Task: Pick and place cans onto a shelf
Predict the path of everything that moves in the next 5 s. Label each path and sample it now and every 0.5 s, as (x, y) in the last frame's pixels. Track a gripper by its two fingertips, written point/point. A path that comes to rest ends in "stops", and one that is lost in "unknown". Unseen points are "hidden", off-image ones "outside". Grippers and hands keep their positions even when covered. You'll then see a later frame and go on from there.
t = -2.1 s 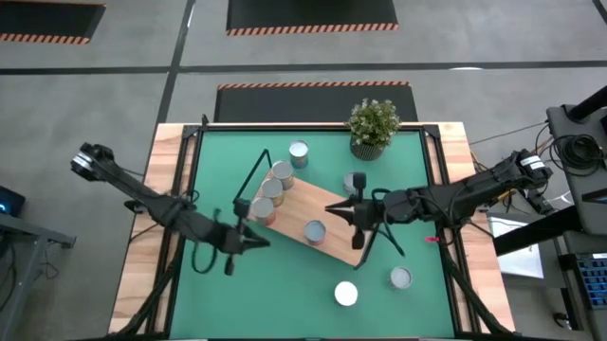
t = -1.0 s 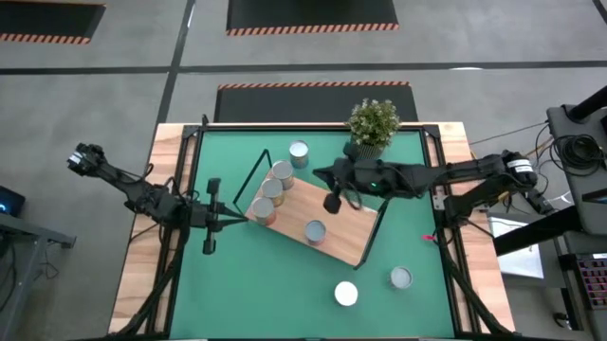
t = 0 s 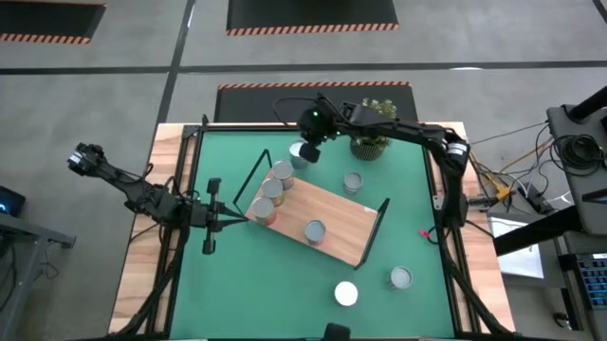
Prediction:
large can with blue label: (299, 154) (299, 154) (299, 154) (299, 154) (299, 154) (298, 154) (300, 137) (313, 159) (331, 154) (339, 150) (340, 147)
robot's right gripper: (301, 135)/(301, 135) (301, 138)/(302, 135) (298, 155)/(299, 139) (298, 156)/(301, 137) (299, 157)/(303, 139) (300, 154)/(303, 141) (303, 141)/(307, 128) (301, 163)/(303, 151) (306, 159)/(311, 148) (314, 138)/(321, 132) (320, 126)/(324, 123)

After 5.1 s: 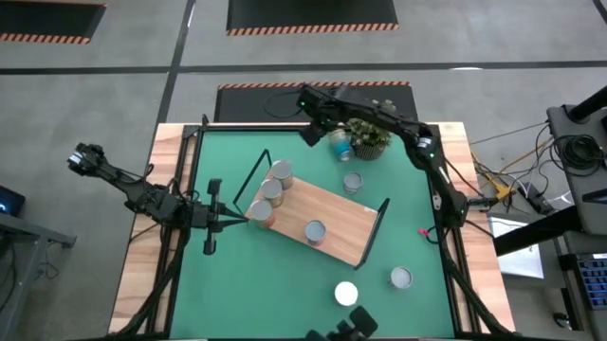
large can with blue label: (340, 146) (341, 146) (341, 146) (342, 147) (341, 149) (337, 150) (337, 153) (336, 155) (332, 157) (320, 164) (307, 171)
robot's right gripper: (320, 129)/(325, 124) (321, 135)/(331, 124) (321, 138)/(335, 125) (330, 146)/(342, 133) (328, 151)/(340, 138) (322, 146)/(334, 134) (329, 148)/(341, 136) (323, 155)/(334, 142) (321, 151)/(331, 139) (305, 146)/(316, 132) (302, 178)/(312, 161)

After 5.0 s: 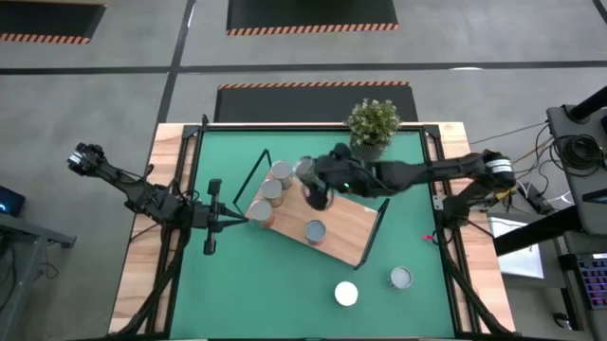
large can with blue label: (307, 171) (308, 183) (305, 194) (307, 190) (311, 183) (313, 179) (315, 177) (315, 177) (316, 177) (315, 178) (311, 182)
robot's left gripper: (248, 220)/(248, 220) (248, 219)/(248, 219) (249, 218)/(249, 218) (261, 208)/(262, 214) (282, 183)/(290, 202) (297, 173)/(311, 192) (296, 171)/(311, 189) (296, 166)/(314, 187) (307, 166)/(325, 187) (302, 162)/(321, 181) (306, 164)/(324, 184)
robot's right gripper: (302, 178)/(312, 161) (303, 191)/(309, 172) (303, 203)/(307, 182) (304, 199)/(310, 178) (307, 191)/(314, 172) (310, 185)/(318, 167) (311, 185)/(319, 168) (311, 185)/(319, 168) (311, 184)/(320, 168) (310, 186)/(318, 169) (309, 190)/(316, 173)

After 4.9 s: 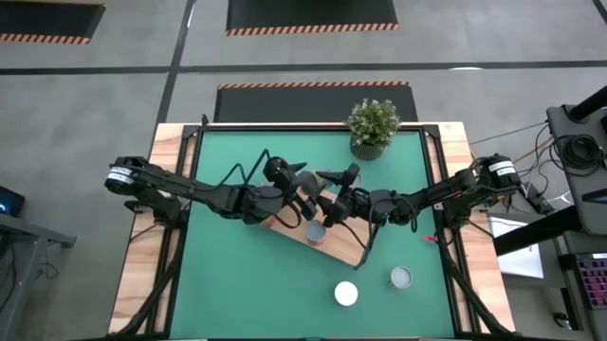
large can with blue label: (311, 182) (311, 182) (305, 188) (299, 195) (293, 202) (291, 210) (291, 215) stops
robot's left gripper: (307, 164)/(324, 184) (308, 167)/(322, 183) (308, 167)/(322, 183) (301, 163)/(316, 180) (292, 187)/(304, 205) (291, 200)/(302, 217) (290, 201)/(302, 218) (288, 203)/(300, 219) stops
robot's right gripper: (309, 190)/(316, 173) (309, 189)/(317, 172) (308, 190)/(317, 170) (311, 186)/(322, 165) (327, 192)/(335, 167) (329, 197)/(335, 171) stops

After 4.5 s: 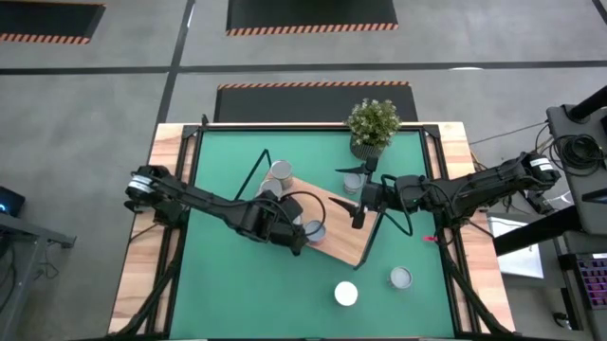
robot's left gripper: (288, 207)/(301, 223) (287, 206)/(301, 224) (297, 206)/(309, 227) (291, 218)/(293, 235) (291, 220)/(291, 221) (288, 220)/(288, 220) (288, 216)/(288, 216) (286, 223)/(286, 223) (277, 223)/(277, 223) (261, 213)/(261, 213) (255, 208)/(255, 208)
robot's right gripper: (329, 196)/(335, 171) (329, 197)/(335, 171) (329, 197)/(335, 171) (329, 197)/(335, 172) (329, 197)/(335, 172) (329, 197)/(335, 172) (329, 197)/(335, 172) (329, 197)/(335, 172) (329, 196)/(335, 171) (315, 197)/(323, 175) (327, 198)/(343, 185)

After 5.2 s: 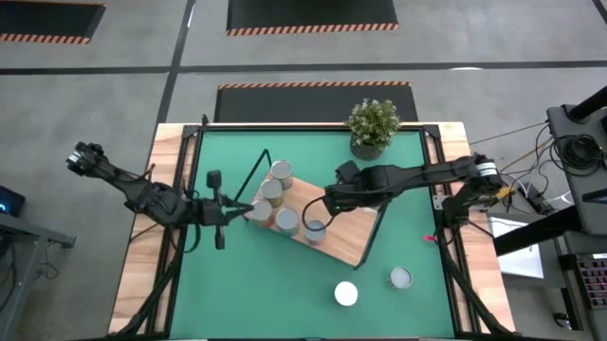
robot's right gripper: (336, 195)/(355, 184) (342, 180)/(362, 170) (344, 181)/(362, 172) (342, 183)/(359, 174) (343, 183)/(360, 175) (344, 183)/(358, 177) (338, 180)/(352, 171) (331, 212)/(342, 199) (339, 242)/(348, 227) (339, 250)/(348, 234) (338, 250)/(347, 234)

